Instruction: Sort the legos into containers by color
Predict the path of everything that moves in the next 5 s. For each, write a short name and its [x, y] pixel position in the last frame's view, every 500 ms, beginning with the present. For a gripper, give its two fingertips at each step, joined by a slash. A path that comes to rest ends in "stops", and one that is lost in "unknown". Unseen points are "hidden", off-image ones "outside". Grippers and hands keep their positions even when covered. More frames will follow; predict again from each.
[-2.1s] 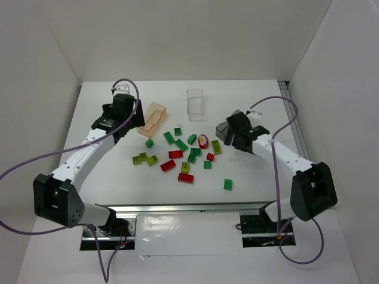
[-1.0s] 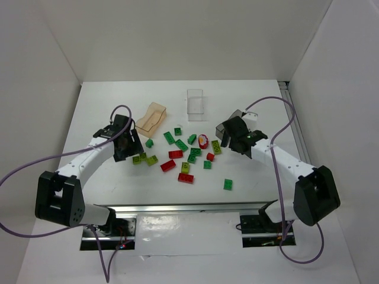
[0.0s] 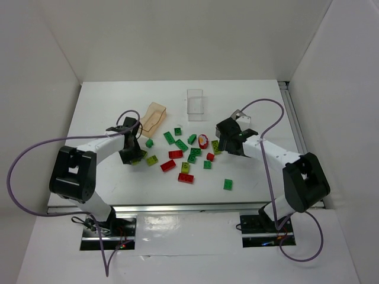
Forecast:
small lime brick: [136, 161] hidden hidden [155, 117] [155, 117] [155, 117] [155, 117] [156, 117] hidden hidden hidden
small lime brick: [143, 154] [143, 154] [143, 154] [143, 154] [143, 153] [142, 152] hidden [150, 121] hidden hidden hidden
robot's left gripper: [130, 163]/[139, 160] [136, 131]/[143, 129] [139, 120]/[156, 116] [130, 150]/[147, 146] [137, 155]/[149, 152] [137, 146]/[145, 143] [141, 117]/[156, 113] [138, 135]/[156, 131] [139, 152]/[155, 149] [145, 146]/[155, 143] [152, 143]/[159, 142]

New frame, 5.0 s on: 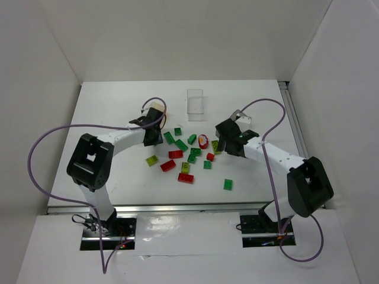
medium lime brick: [152, 160] [152, 160] [152, 160] [152, 160] [152, 160] [151, 160] [149, 152] [148, 123] stops
robot's left gripper: [152, 143]/[159, 142] [184, 113]/[190, 112] [191, 105]/[197, 105] [179, 116]/[193, 115] [147, 163]/[164, 156] [142, 166]/[156, 158] [145, 158]/[153, 153] [143, 114]/[151, 109] [144, 123]/[158, 118] [177, 164]/[192, 167] [183, 166]/[190, 168]
robot's right gripper: [226, 148]/[245, 152] [232, 142]/[252, 148] [240, 138]/[260, 146] [238, 140]/[258, 148] [233, 141]/[253, 148] [231, 141]/[251, 148] [231, 142]/[250, 149] [231, 142]/[251, 148] [231, 142]/[250, 149] [232, 140]/[252, 147] [234, 142]/[254, 149]

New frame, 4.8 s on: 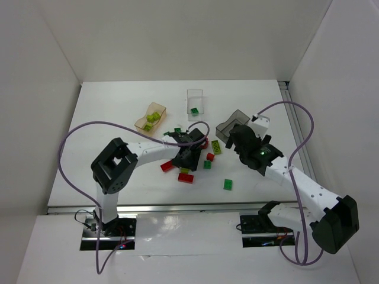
medium lime brick: [185, 167] [184, 158] [152, 121] [155, 120] stops
long lime brick: [216, 147] [216, 147] [216, 147] [216, 147] [216, 147] [216, 147] [202, 136] [164, 113] [145, 120] [149, 121] [149, 121]
robot's left gripper: [179, 167]/[192, 170] [180, 155]/[186, 156] [147, 121]/[153, 119] [157, 124]/[172, 123] [203, 149]/[218, 150] [210, 148]/[222, 148] [208, 142]/[214, 143] [152, 113]/[157, 112] [134, 124]/[149, 120] [152, 119]/[168, 117] [136, 122]/[152, 118]
robot's right gripper: [234, 141]/[253, 148] [234, 142]/[254, 149] [234, 143]/[253, 150] [233, 143]/[253, 150] [245, 145]/[264, 156] [251, 148]/[269, 160] [250, 148]/[268, 160] [245, 148]/[264, 158] [237, 148]/[257, 156] [194, 152]/[212, 150] [188, 156]/[200, 156]

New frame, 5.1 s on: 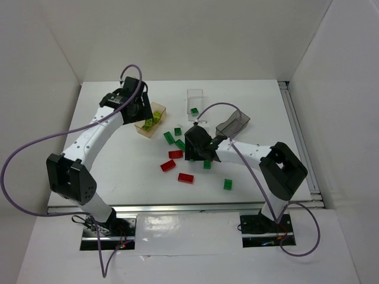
small green brick: [192, 157] hidden hidden hidden hidden hidden [197, 98] [197, 98] hidden hidden [198, 98]
robot's left gripper: [132, 121]/[149, 117] [130, 124]/[147, 120] [125, 128]/[142, 124] [121, 134]/[137, 129] [119, 137]/[135, 132] [120, 139]/[136, 133] stops
robot's right gripper: [187, 156]/[200, 156] [186, 157]/[194, 157] [184, 135]/[191, 134] [187, 103]/[194, 103] [189, 107]/[200, 108] [191, 140]/[204, 138] [190, 151]/[200, 148] [192, 144]/[198, 142] [193, 100]/[200, 100] [192, 104]/[206, 103] [185, 137]/[199, 136]

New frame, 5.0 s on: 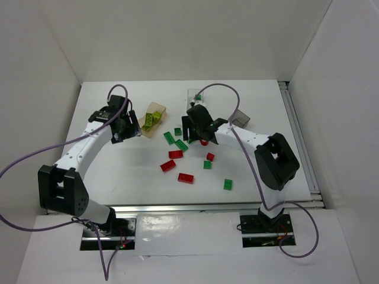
green sloped brick: [192, 139] [192, 139] [190, 138] hidden [192, 105] hidden hidden hidden hidden hidden hidden
long green brick: [181, 145] [181, 145] [181, 145] [181, 145] [181, 145] [181, 145] [183, 143] [185, 139] [192, 123] hidden hidden
robot's right gripper: [185, 136]/[199, 134] [182, 140]/[194, 139] [187, 135]/[191, 135] [192, 116]/[196, 116] [189, 98]/[199, 99] [186, 122]/[196, 121] [177, 146]/[190, 141] [180, 144]/[186, 142] [190, 121]/[196, 119] [193, 94]/[203, 94] [185, 113]/[197, 111]

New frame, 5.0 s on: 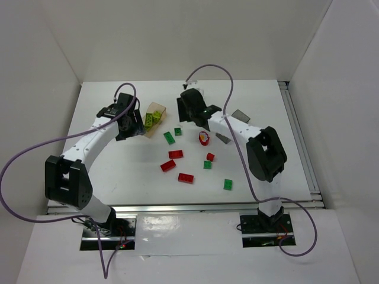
small green brick: [178, 131] [178, 131] [178, 131] hidden [195, 103] hidden [194, 103] hidden [192, 101] stops
long green brick: [169, 138] [169, 138] [169, 138] [169, 138] [169, 138] [170, 137] [171, 136] hidden [197, 106] stops
robot's left gripper: [125, 138]/[141, 134] [124, 139]/[140, 135] [124, 139]/[140, 136] [123, 139]/[139, 135] [123, 139]/[139, 135] [122, 138]/[138, 134] [117, 138]/[133, 133] [117, 137]/[132, 132] [119, 133]/[135, 128] [119, 133]/[135, 128] [123, 134]/[139, 129]
robot's right gripper: [183, 115]/[194, 113] [171, 131]/[184, 128] [174, 129]/[180, 128] [182, 111]/[188, 111] [191, 91]/[203, 92] [166, 128]/[181, 124] [168, 138]/[175, 136] [180, 124]/[185, 122] [192, 94]/[199, 94] [205, 108]/[211, 108] [212, 160]/[227, 161]

